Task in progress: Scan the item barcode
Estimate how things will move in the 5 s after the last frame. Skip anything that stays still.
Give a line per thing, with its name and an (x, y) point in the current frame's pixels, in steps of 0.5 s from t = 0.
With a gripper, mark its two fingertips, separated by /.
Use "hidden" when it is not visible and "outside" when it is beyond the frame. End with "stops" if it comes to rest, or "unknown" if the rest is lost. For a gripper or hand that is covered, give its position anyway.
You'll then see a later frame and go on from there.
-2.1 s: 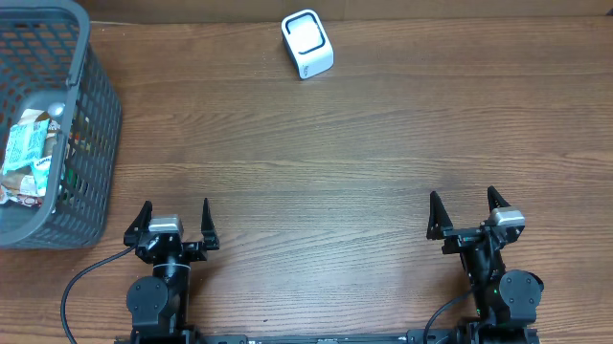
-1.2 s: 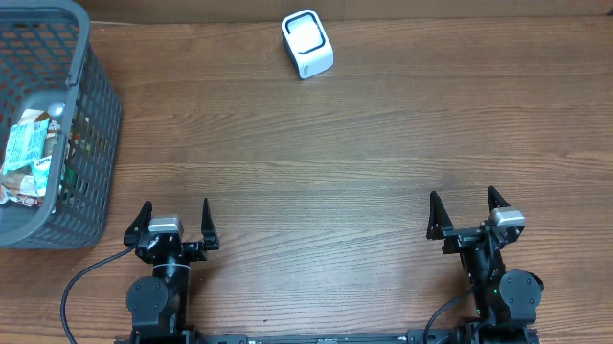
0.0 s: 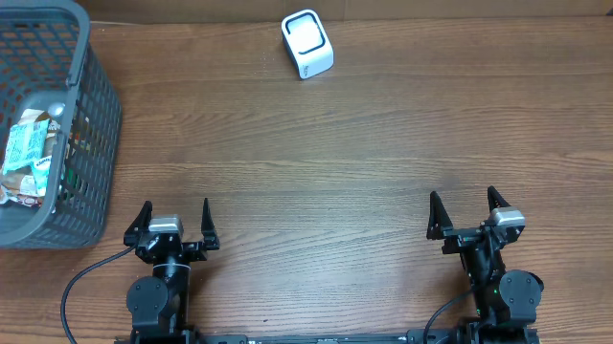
robot's left gripper: (151, 203)/(204, 200) (150, 203)/(203, 200) (143, 203)/(196, 197) (122, 200)/(184, 196) (96, 168)/(168, 163) (129, 138)/(189, 136) (98, 143)/(127, 132) outside/(43, 145) outside/(41, 154) (9, 194)/(56, 159) (31, 197)/(73, 164)

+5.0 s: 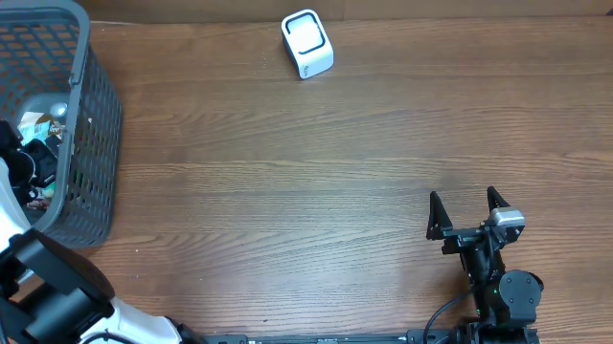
small teal tissue pack: (43, 175) hidden hidden hidden hidden (140, 63) hidden hidden (314, 167) stops
jar with green lid: hidden hidden hidden hidden hidden (159, 77) (253, 132) (310, 168) (313, 179) stops
robot's left gripper: (31, 197)/(73, 164) (41, 196)/(81, 164) (60, 192)/(78, 178) (20, 164)/(42, 149) outside/(7, 68) (135, 72)/(164, 63) (255, 114)/(282, 114) (303, 160)/(326, 162) (296, 171)/(333, 173) (293, 162)/(340, 166) (249, 105)/(282, 103)

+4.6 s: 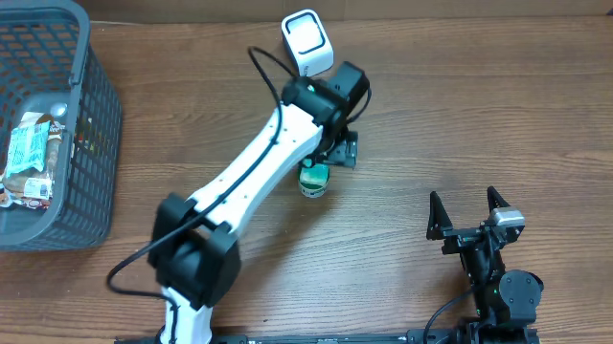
yellow bottle with silver cap: (71, 127) (71, 127) hidden hidden (71, 127) (71, 127) (71, 127) (71, 127) (57, 120) (39, 79) (115, 80)
robot's left gripper: (291, 153)/(339, 157) (238, 105)/(270, 104) (232, 115)/(244, 115) (76, 96)/(136, 66) outside/(33, 74) (41, 132)/(62, 92) (61, 146)/(80, 109) (73, 142)/(84, 119) (68, 139)/(74, 126) (18, 85)/(26, 70) (69, 75)/(83, 61)

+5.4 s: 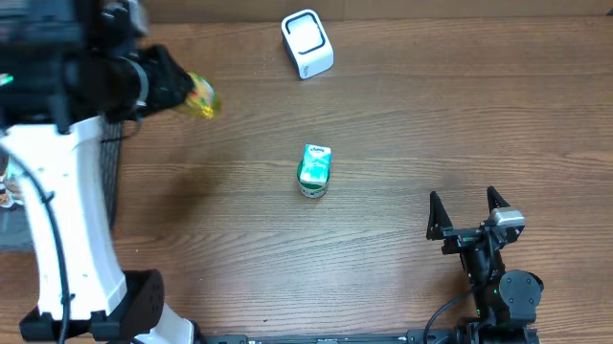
yellow bottle with silver cap: (193, 94) (258, 154) (270, 179) (272, 183) stops
robot's left gripper: (176, 98)/(193, 91) (245, 146)/(260, 144) (259, 173)/(273, 172) (252, 178)/(283, 176) (244, 142)/(275, 137) (254, 137)/(254, 137) (263, 140)/(263, 140) (275, 131)/(275, 131) (287, 105)/(287, 101) (286, 101)/(286, 101) (257, 113)/(257, 113)

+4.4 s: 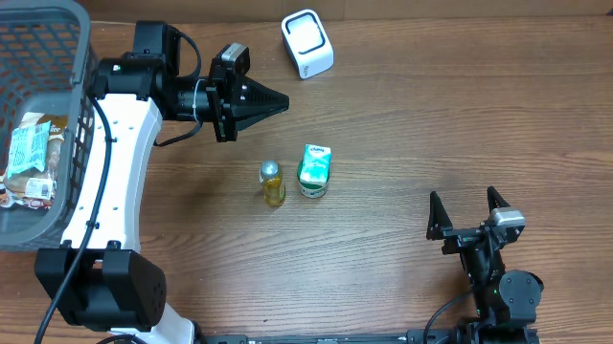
grey plastic basket: (54, 126) (54, 126) (54, 126) (54, 126) (54, 126) (54, 126) (50, 120) (46, 117) stops
robot's left gripper: (286, 101)/(286, 101) (271, 109)/(271, 109) (192, 85)/(211, 70) outside/(59, 11) outside/(44, 48) outside/(28, 87) (31, 137)/(82, 127) (35, 142)/(82, 130) (6, 124)/(55, 112) (24, 148)/(71, 137) (24, 157)/(69, 148)

